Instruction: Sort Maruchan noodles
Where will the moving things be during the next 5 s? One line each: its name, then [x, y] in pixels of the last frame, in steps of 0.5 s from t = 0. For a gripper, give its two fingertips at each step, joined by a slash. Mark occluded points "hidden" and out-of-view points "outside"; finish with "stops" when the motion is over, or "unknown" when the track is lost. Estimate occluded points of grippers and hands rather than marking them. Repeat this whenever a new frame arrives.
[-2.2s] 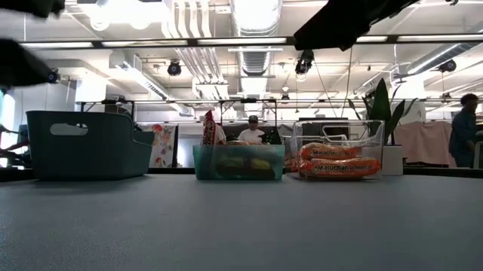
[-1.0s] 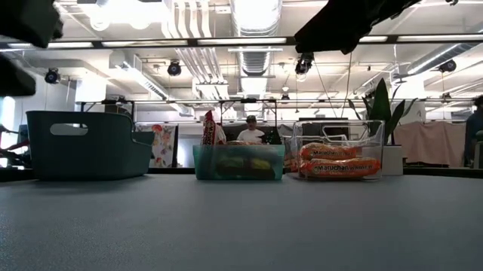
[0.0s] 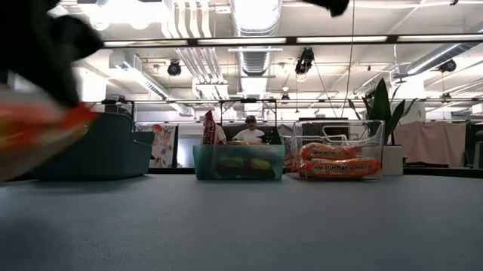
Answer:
orange chicken ramen packet: [23, 134] [208, 166] [324, 186] [332, 188] [332, 188] [332, 188] [332, 188] [327, 188] [321, 187] [315, 187] [304, 174]
robot's left gripper: [67, 108]/[67, 108] [180, 14]/[180, 14] [160, 86]/[160, 86] [162, 88]/[162, 88] [162, 88]/[162, 88] [158, 101]/[158, 101] [189, 93]/[186, 90] [236, 115]/[239, 114] [243, 126]/[253, 125] [233, 156]/[244, 163] [236, 140]/[244, 145]
robot's right gripper: outside [293, 20]/[294, 32] [309, 95]/[308, 106] [309, 53]/[314, 88] outside/[316, 41] [334, 100]/[356, 128] [422, 96]/[425, 125] [429, 151]/[422, 170] [433, 191]/[407, 190] [410, 208]/[388, 205] [389, 192]/[389, 192]

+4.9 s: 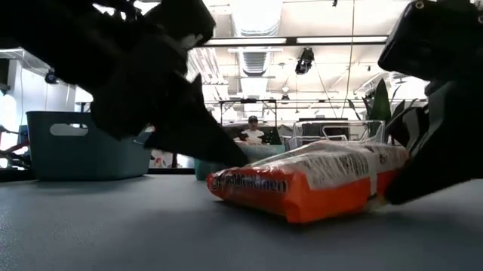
orange chicken ramen packet: [309, 181] [284, 146] [303, 126] [293, 129] [286, 128] [285, 109] [291, 62] [296, 51] [305, 42] [312, 30] [315, 17]
robot's left gripper: [234, 153]/[243, 160] [232, 76]/[226, 79] [221, 68]/[213, 62] [246, 89]/[248, 87] [259, 101]/[262, 101] [256, 80]/[257, 78] [251, 17]/[251, 12] [248, 8]/[248, 2] [251, 3]/outside outside outside
robot's right gripper: [393, 203]/[392, 203] [357, 137]/[357, 137] [320, 52]/[320, 52] [330, 83]/[330, 84] [325, 72]/[327, 80] [347, 5]/[343, 36] outside/[332, 23] outside outside/[324, 6] outside outside

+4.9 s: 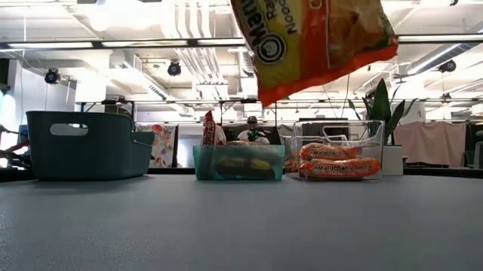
orange chicken ramen packet: [311, 17] [330, 48] [334, 84] [326, 104] [315, 119] [320, 129] [326, 139] [332, 143] [338, 146] [345, 148] [347, 149]
robot's left gripper: outside outside [195, 24]/[198, 25] [186, 30]/[188, 32] [183, 29]/[185, 31] [183, 29]/[185, 30] [183, 29]/[185, 30] [183, 29]/[185, 30] [184, 31]/[186, 32] [185, 31]/[186, 29] [190, 19]/[192, 17]
robot's right gripper: outside [315, 19]/[315, 21] [333, 80]/[334, 81] [326, 76]/[328, 77] [323, 97]/[324, 98] [314, 102]/[324, 110] [324, 102]/[337, 112] [339, 115]/[353, 125] [356, 88]/[371, 95] [340, 83]/[350, 88] [343, 130]/[343, 130]

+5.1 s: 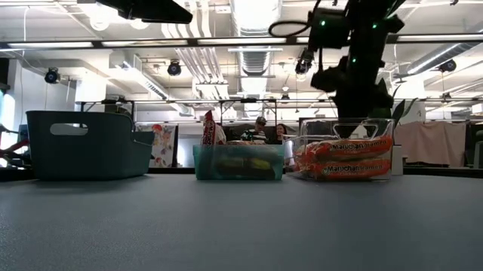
robot's left gripper: [189, 20]/[191, 19] [187, 28]/[188, 27] outside [130, 17]/[122, 4] [112, 31]/[110, 27] [103, 40]/[103, 40] [103, 52]/[103, 52] [108, 69]/[108, 69] stops
robot's right gripper: [342, 137]/[342, 137] [331, 135]/[331, 135] [314, 68]/[314, 68] [332, 52]/[332, 52] [357, 40]/[357, 41] [371, 38]/[371, 38] [387, 42]/[386, 42] [382, 61]/[382, 61] [377, 85]/[377, 85] stops

